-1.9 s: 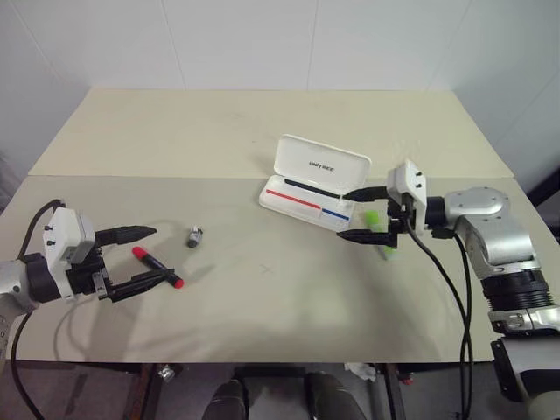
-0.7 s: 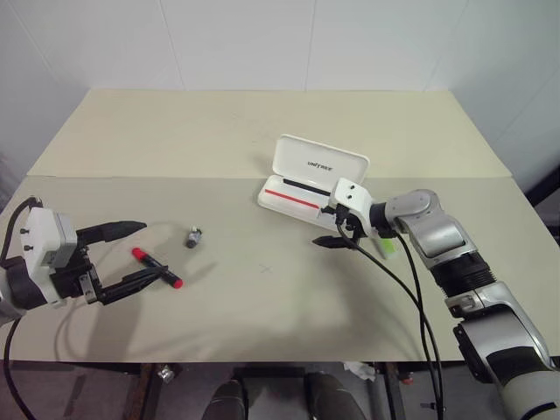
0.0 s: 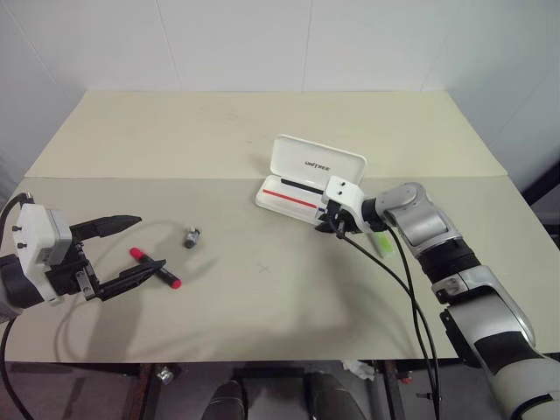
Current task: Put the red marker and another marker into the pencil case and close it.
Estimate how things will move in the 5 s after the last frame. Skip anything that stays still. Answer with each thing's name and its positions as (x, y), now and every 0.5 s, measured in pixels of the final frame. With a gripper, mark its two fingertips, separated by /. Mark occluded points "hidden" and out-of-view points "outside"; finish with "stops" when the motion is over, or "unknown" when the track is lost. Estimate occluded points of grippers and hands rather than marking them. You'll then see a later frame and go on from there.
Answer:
white pencil case: (313, 183) (291, 180) (288, 219) (289, 233) (289, 233) (292, 232) (296, 232) stops
red and black marker: (157, 268) (157, 268) (157, 268) (157, 268) (157, 268) (160, 266) (164, 264) (166, 262) (166, 262) (176, 250) (220, 240)
left gripper: (142, 219)/(166, 261) (156, 209)/(178, 251) (170, 209)/(189, 251) (172, 211)/(192, 253) (175, 213)/(195, 253) (174, 226)/(197, 250) (166, 243)/(189, 246) (160, 261)/(179, 255) (164, 264)/(174, 259) (171, 255)/(182, 252) (216, 241)/(225, 244)
right gripper: (318, 218)/(314, 228) (308, 225)/(303, 234) (310, 260)/(309, 267) (310, 261)/(315, 285) (309, 252)/(315, 291) (319, 232)/(322, 274) (335, 213)/(333, 252) (342, 205)/(338, 244) (341, 203)/(336, 241) (341, 202)/(335, 241) (356, 205)/(349, 243)

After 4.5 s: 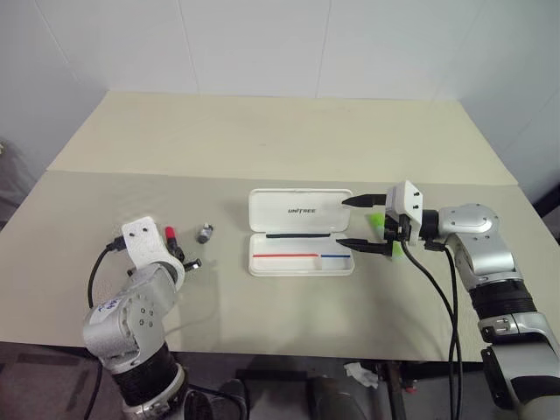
red and black marker: (176, 250) (220, 240) (263, 231) (292, 226) (300, 232) (302, 247) (300, 247) (300, 246) (300, 246) (300, 246) hidden
green highlighter: (382, 235) (384, 236) (386, 237) (388, 237) (388, 237) (388, 237) (388, 237) (387, 237) (384, 235) (375, 234) (340, 241)
left gripper: (171, 255)/(182, 252) (216, 241)/(225, 244) (261, 227)/(267, 235) (292, 220)/(296, 231) (301, 227)/(304, 237) (306, 221)/(310, 249) (304, 205)/(300, 250) (261, 210)/(262, 260) (217, 204)/(223, 254) (213, 206)/(221, 255) (202, 214)/(211, 263)
right gripper: (341, 202)/(335, 241) (356, 205)/(349, 243) (372, 208)/(362, 245) (382, 212)/(370, 249) (384, 216)/(370, 252) (383, 217)/(368, 253) (387, 219)/(363, 246) (394, 223)/(367, 240) (385, 226)/(366, 235) (371, 224)/(360, 232) (333, 230)/(326, 243)

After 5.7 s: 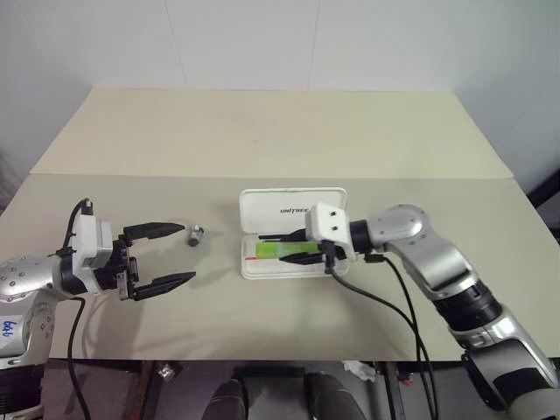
green highlighter: (291, 250) (281, 257) (281, 266) (281, 266) (281, 266) (281, 266) (281, 266) (281, 266) (283, 265) stops
small grey eraser: (197, 235) (197, 235) (197, 235) (197, 235) (197, 235) (196, 232) (198, 212) (235, 183) (300, 199) (331, 235) (343, 242)
left gripper: (185, 227)/(196, 273) (172, 233)/(184, 279) (171, 232)/(184, 277) (162, 217)/(185, 254) (171, 217)/(200, 238) (185, 225)/(204, 235) (193, 211)/(202, 217) (230, 181)/(237, 189) (294, 195)/(298, 206) (325, 230)/(328, 241) (336, 236)/(341, 249)
right gripper: (280, 239)/(278, 259) (267, 244)/(268, 266) (264, 241)/(268, 277) (277, 225)/(279, 268) (307, 207)/(307, 251) (322, 201)/(318, 243) (335, 198)/(330, 239) (356, 197)/(351, 239) (373, 207)/(368, 247) (382, 214)/(373, 253) (383, 215)/(373, 253)

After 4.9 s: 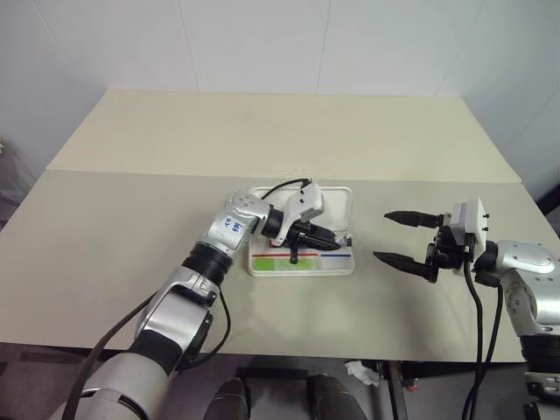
white pencil case: (298, 232) (298, 232) (298, 232) (298, 232) (298, 232) (298, 232) (302, 234) (302, 248) (300, 253) stops
small grey eraser: (342, 241) (345, 247) (339, 260) (337, 263) (337, 263) (337, 263) (337, 263) (337, 263) hidden hidden hidden
left gripper: (336, 234)/(340, 247) (338, 240)/(343, 255) (342, 236)/(349, 265) (311, 202)/(315, 225) (255, 154)/(257, 161) (228, 162)/(230, 166) (256, 190)/(256, 194) (272, 221)/(272, 225) (278, 247)/(278, 251) (279, 232)/(279, 236) (251, 220)/(254, 234)
right gripper: (383, 215)/(373, 253) (383, 215)/(372, 252) (383, 214)/(372, 251) (381, 209)/(369, 247) (376, 205)/(365, 242) (377, 200)/(367, 237) (378, 199)/(370, 236) (385, 199)/(377, 238) (384, 199)/(377, 237) (383, 198)/(375, 236) (375, 192)/(367, 229)

